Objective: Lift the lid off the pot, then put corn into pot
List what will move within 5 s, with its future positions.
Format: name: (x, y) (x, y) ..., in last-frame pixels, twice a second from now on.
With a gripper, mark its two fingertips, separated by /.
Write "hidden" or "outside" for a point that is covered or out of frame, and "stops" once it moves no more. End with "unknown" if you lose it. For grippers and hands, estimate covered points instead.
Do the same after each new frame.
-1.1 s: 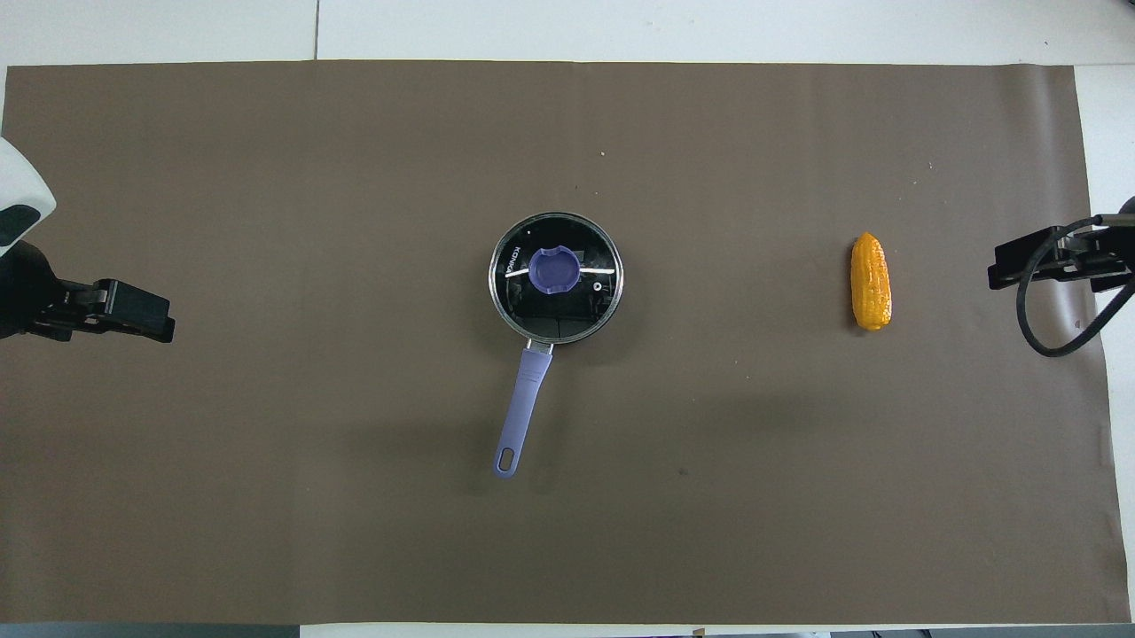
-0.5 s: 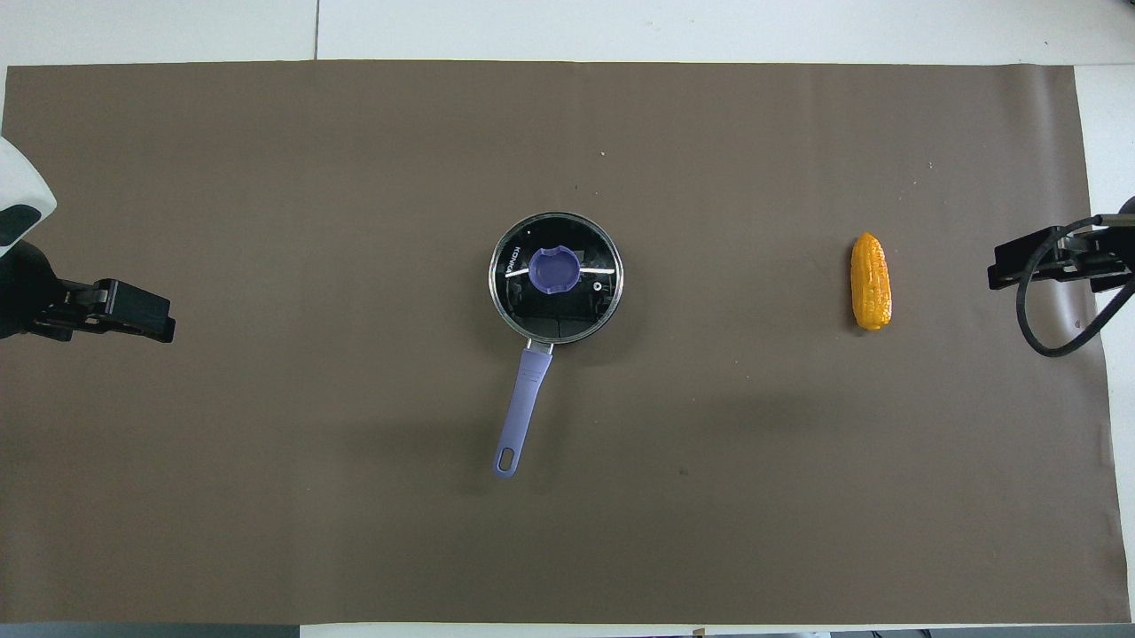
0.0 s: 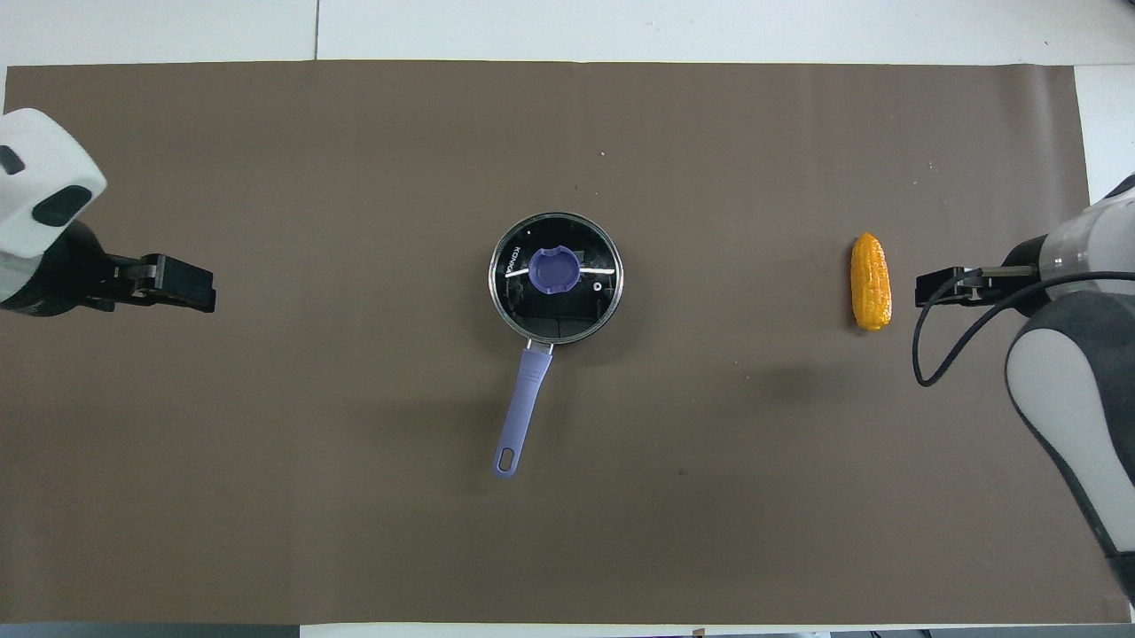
glass lid with purple knob: (557, 278) (557, 278) (557, 278) (557, 278) (557, 278) (557, 278) (557, 278) (556, 277) (555, 275) (398, 235) (218, 238)
yellow corn cob: (871, 282) (871, 282) (873, 279) (894, 265) (958, 232) (984, 228) (973, 231) (959, 230) (946, 226) (731, 218) (583, 248)
robot's left gripper: (200, 301)/(105, 301) (428, 263)/(350, 270) (546, 242)/(472, 254) (590, 255)/(518, 259) (590, 263)/(519, 263) (587, 264)/(519, 264) (582, 265)/(524, 265) (578, 266)/(529, 266) (578, 263)/(527, 263) (436, 216)/(377, 226) (203, 211)/(146, 224)
robot's right gripper: (996, 300)/(921, 298) (907, 311)/(849, 310) (884, 310)/(855, 309) (902, 297)/(872, 298) (1001, 262)/(961, 263) (1013, 267)/(972, 268) (1000, 267)/(959, 269) (997, 267)/(956, 270) (981, 264)/(940, 267) (755, 245)/(717, 250) (581, 279)/(549, 280)

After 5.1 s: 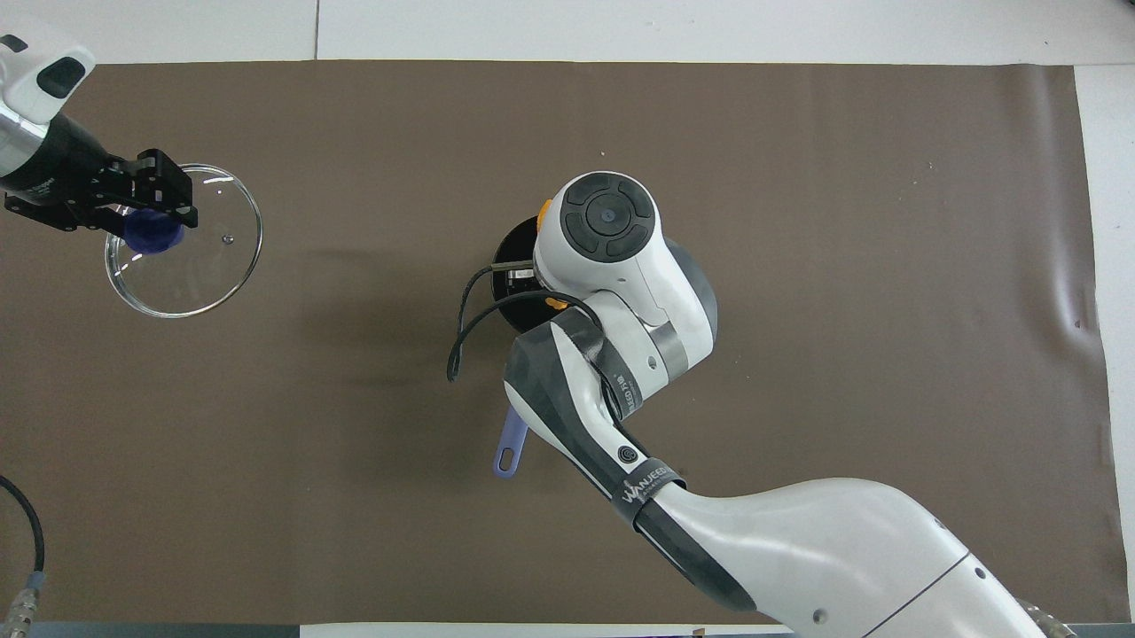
glass lid with purple knob: (183, 241) (154, 267) (175, 291) (184, 296) (185, 301) stops
yellow corn cob: (559, 255) (569, 279) stops
robot's left gripper: (186, 219)/(129, 231) (159, 251)/(107, 261) (177, 276)/(130, 285) (192, 286)/(147, 289) (183, 289)/(138, 289) (193, 294)/(150, 292) (198, 292)/(143, 288) (199, 269)/(128, 265) (145, 308)/(56, 308) (132, 331)/(37, 332) (123, 326)/(25, 327)
robot's right gripper: (572, 287)/(542, 287) (584, 291)/(549, 292) (621, 276)/(552, 276) (857, 214)/(769, 220) (1037, 259)/(938, 269) (1087, 265)/(989, 274) (1106, 275)/(1008, 282) (1120, 270)/(1019, 276) (1109, 271)/(1011, 276) stops

